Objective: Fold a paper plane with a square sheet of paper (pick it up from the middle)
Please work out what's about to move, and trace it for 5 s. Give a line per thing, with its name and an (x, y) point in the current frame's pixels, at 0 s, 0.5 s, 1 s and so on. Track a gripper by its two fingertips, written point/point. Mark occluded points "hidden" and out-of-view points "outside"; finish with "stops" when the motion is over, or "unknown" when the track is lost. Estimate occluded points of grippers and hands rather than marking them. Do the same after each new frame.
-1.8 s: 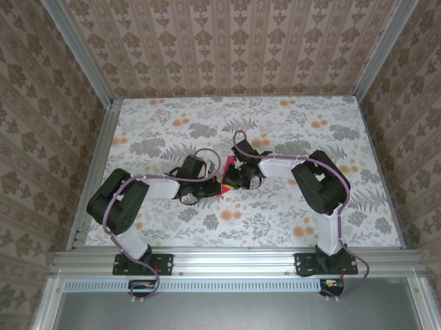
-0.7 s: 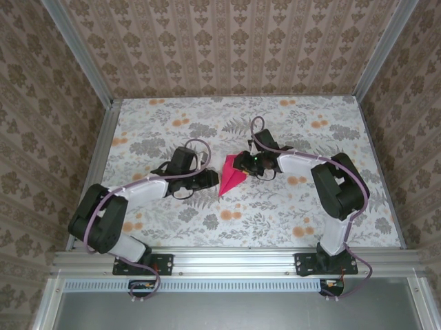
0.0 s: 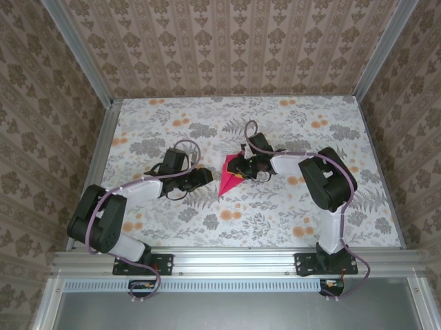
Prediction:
pink folded paper: (232, 172) (229, 166) (224, 156) (218, 146) (214, 148) (211, 150) (207, 152) (207, 169) (211, 172) stops
robot's left gripper: (203, 183)/(212, 179) (198, 181)/(210, 172) (202, 165)/(210, 157) (210, 158)/(213, 155) (211, 157)/(212, 155) (210, 158)/(210, 158) (203, 161)/(203, 161) (202, 172)/(207, 174) (195, 169)/(212, 168) (164, 183)/(182, 171) (169, 183)/(185, 170)
robot's right gripper: (227, 171)/(232, 174) (225, 167)/(226, 167) (217, 150)/(217, 150) (215, 147)/(215, 147) (215, 148)/(215, 149) (219, 144)/(221, 149) (246, 148)/(253, 152) (267, 156)/(276, 161) (262, 161)/(272, 165) (202, 177)/(211, 177) (202, 182)/(210, 182)

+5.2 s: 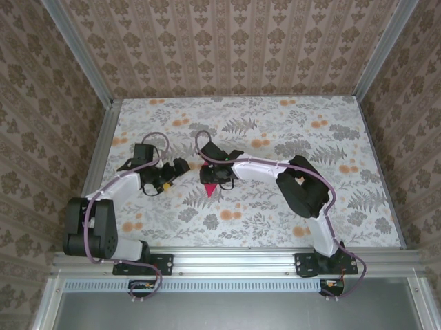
pink folded paper: (212, 172) (214, 174) (217, 175) (217, 176) (218, 177) (220, 177) (223, 178) (226, 178) (228, 179) stops
robot's left gripper: (172, 183)/(188, 171) (187, 181)/(200, 170) (201, 183)/(209, 176) (204, 181)/(210, 175) (206, 182)/(213, 177) (209, 180)/(211, 179) (215, 179)/(216, 179) (215, 180)/(215, 180) (218, 184)/(222, 182) (219, 183)/(224, 180) (216, 180)/(221, 176)
robot's right gripper: (204, 180)/(212, 179) (208, 180)/(215, 181) (212, 184)/(219, 185) (214, 185)/(220, 186) (215, 186)/(220, 187) (216, 186)/(221, 187) (221, 180)/(225, 181) (227, 183)/(230, 184) (229, 183)/(232, 184) stops

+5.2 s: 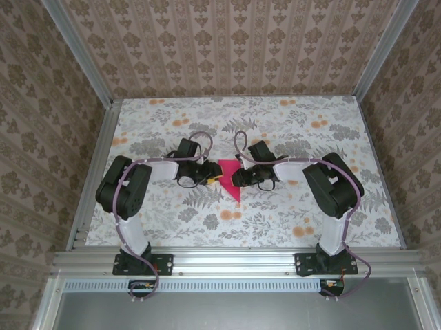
robot's left gripper: (217, 179)/(222, 175) (218, 182)/(222, 179) (214, 178)/(219, 174) (204, 176)/(211, 171) (207, 178)/(217, 171) (220, 181)/(228, 176) (226, 177)/(228, 174) (227, 176)/(227, 176) stops
robot's right gripper: (232, 182)/(236, 182) (231, 176)/(238, 175) (235, 179)/(244, 175) (232, 183)/(237, 182) (237, 181)/(243, 181) (239, 178)/(244, 180) (240, 177)/(245, 179) (239, 171)/(248, 170) (230, 191)/(238, 182) (228, 195)/(233, 189) (230, 190)/(234, 184)

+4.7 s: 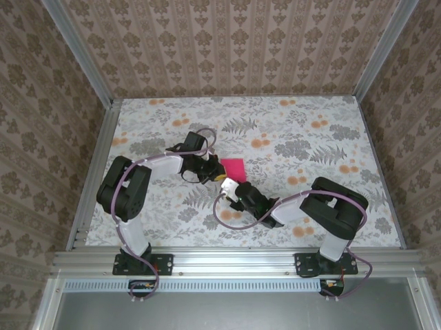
pink folded paper: (236, 177) (235, 177) (235, 175) (234, 175) (231, 176) (231, 176) (229, 176) (226, 177) (227, 177) (236, 177) (239, 177)
robot's left gripper: (225, 176)/(225, 176) (224, 176)/(224, 176) (224, 176)/(224, 176) (222, 174)/(222, 174) (220, 175)/(220, 175) (220, 175)/(220, 175) (218, 175)/(220, 173) (196, 173)/(205, 163) (197, 176)/(206, 167) (212, 172)/(219, 167) (220, 171)/(227, 168)
robot's right gripper: (230, 192)/(234, 186) (229, 190)/(232, 185) (229, 191)/(232, 186) (229, 187)/(230, 186) (227, 188)/(231, 183) (222, 188)/(227, 181) (225, 183)/(225, 183) (223, 186)/(223, 186) (226, 180)/(226, 180) (235, 178)/(235, 178) (236, 177)/(236, 177)

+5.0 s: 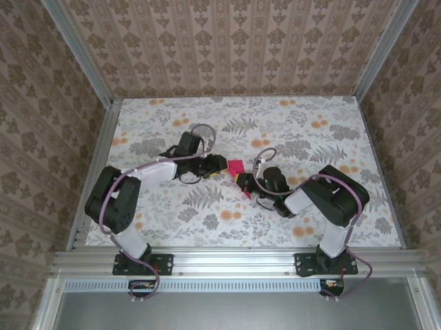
pink folded paper: (239, 177) (235, 178) (232, 179) (232, 179) (232, 179) (232, 179) (231, 180) (229, 181) (224, 182) (226, 182) (231, 182)
robot's left gripper: (220, 172)/(227, 168) (218, 176)/(227, 168) (220, 176)/(225, 170) (221, 175)/(223, 174) (220, 176)/(222, 175) (221, 176)/(222, 175) (220, 177)/(221, 176) (217, 178)/(220, 173) (195, 172)/(205, 161) (205, 173)/(213, 167) (215, 179)/(221, 175)
robot's right gripper: (236, 177)/(236, 177) (230, 179)/(230, 179) (228, 181)/(228, 181) (228, 182)/(229, 182) (229, 183)/(236, 178) (226, 195)/(233, 186) (227, 191)/(231, 184) (228, 185)/(229, 185) (226, 187)/(226, 187) (228, 185)/(228, 185) (231, 185)/(231, 185)

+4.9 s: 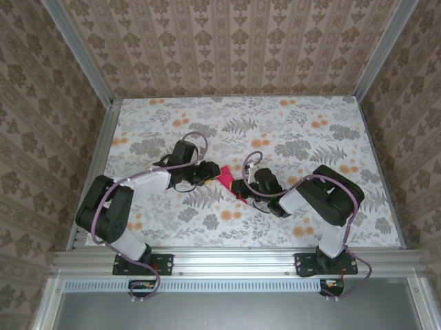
robot's left gripper: (213, 178)/(220, 174) (218, 179)/(223, 176) (223, 178)/(228, 175) stops
robot's right gripper: (230, 184)/(231, 184) (233, 185)/(233, 185) (233, 182)/(234, 182) (234, 182)/(234, 182) (233, 182)/(234, 182) (232, 182)/(234, 183) (235, 185)/(239, 186) (235, 189)/(239, 189) stops

